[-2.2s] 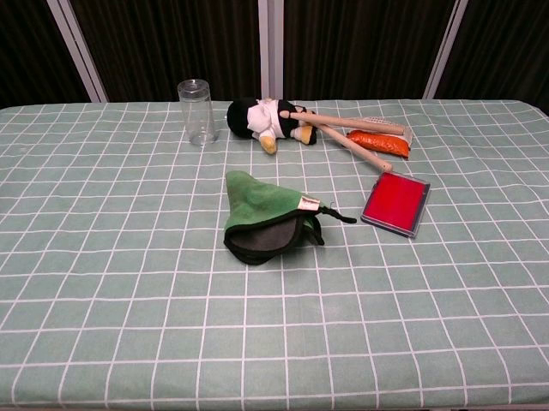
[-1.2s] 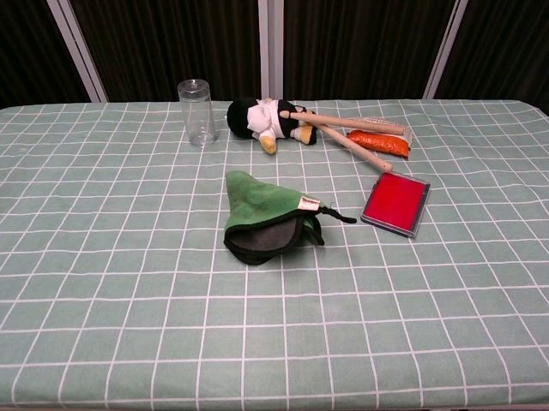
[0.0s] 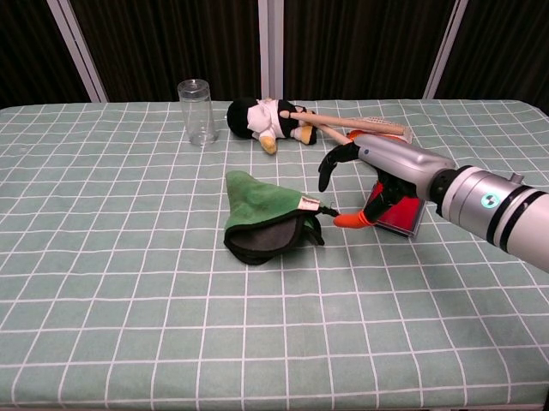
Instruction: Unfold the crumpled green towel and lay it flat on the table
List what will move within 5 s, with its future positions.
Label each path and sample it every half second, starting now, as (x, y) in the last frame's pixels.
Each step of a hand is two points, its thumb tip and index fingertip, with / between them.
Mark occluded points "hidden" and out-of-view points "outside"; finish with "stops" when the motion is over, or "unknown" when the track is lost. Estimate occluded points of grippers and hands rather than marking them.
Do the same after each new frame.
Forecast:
green towel: (270, 216) (271, 215) (270, 208) (270, 193) (273, 170) (266, 158) (255, 155) (245, 148) (240, 147) (240, 147) (236, 145)
left robot hand: outside outside outside outside outside (81, 152)/(95, 99) (149, 149)/(157, 128) (191, 165)/(189, 157) (199, 195)/(188, 169) (192, 197)/(188, 171) (173, 168)/(169, 150)
right robot hand: (335, 221)/(322, 190) (316, 212)/(310, 191) (310, 185)/(306, 171) (292, 135)/(286, 121) (260, 71)/(253, 56) (230, 52)/(223, 38) (223, 53)/(216, 40) (214, 44)/(208, 32) (209, 42)/(204, 30) (215, 43)/(210, 31) (242, 43)/(238, 29)

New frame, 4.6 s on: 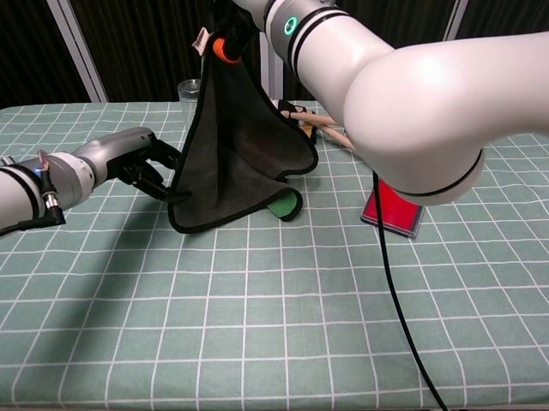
green towel: (240, 147) (234, 144) (218, 110) (216, 98) (223, 143) (229, 192) (236, 218) (244, 264) stops
left robot hand: (190, 196)/(189, 171) (168, 161)/(164, 144) (127, 90)/(126, 69) (112, 76)/(109, 57) (121, 139)/(113, 124) (130, 209)/(121, 197) (138, 254)/(130, 241) (132, 285)/(178, 222) (107, 217)/(135, 163) (114, 226)/(140, 175) (126, 229)/(148, 180)
right robot hand: (217, 43)/(212, 32) (248, 43)/(245, 29) (264, 9)/(260, 6) (272, 5)/(267, 0) (294, 79)/(291, 68) (315, 155)/(313, 140) (329, 207)/(327, 193) (332, 273)/(311, 216) (360, 164)/(342, 87) (368, 152)/(350, 74) (376, 142)/(358, 63)

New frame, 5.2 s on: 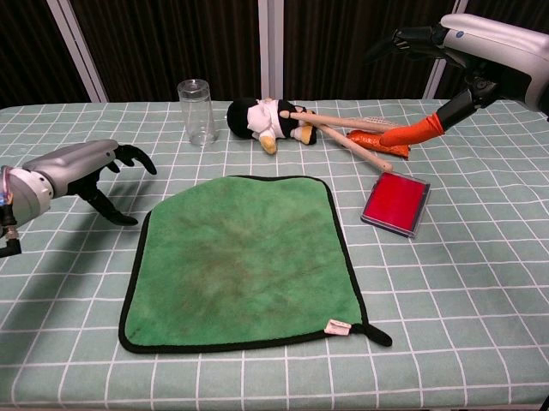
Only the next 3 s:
left robot hand: (136, 223)/(155, 173) (150, 223)/(168, 176) (167, 211)/(182, 166) (174, 189)/(185, 166) (169, 176)/(180, 154) (122, 161)/(131, 124) (76, 144)/(83, 105)
right robot hand: (380, 140)/(363, 61) (383, 136)/(367, 57) (385, 130)/(371, 53) (388, 126)/(375, 49) (388, 125)/(376, 48) (414, 128)/(400, 51) (456, 135)/(437, 57)

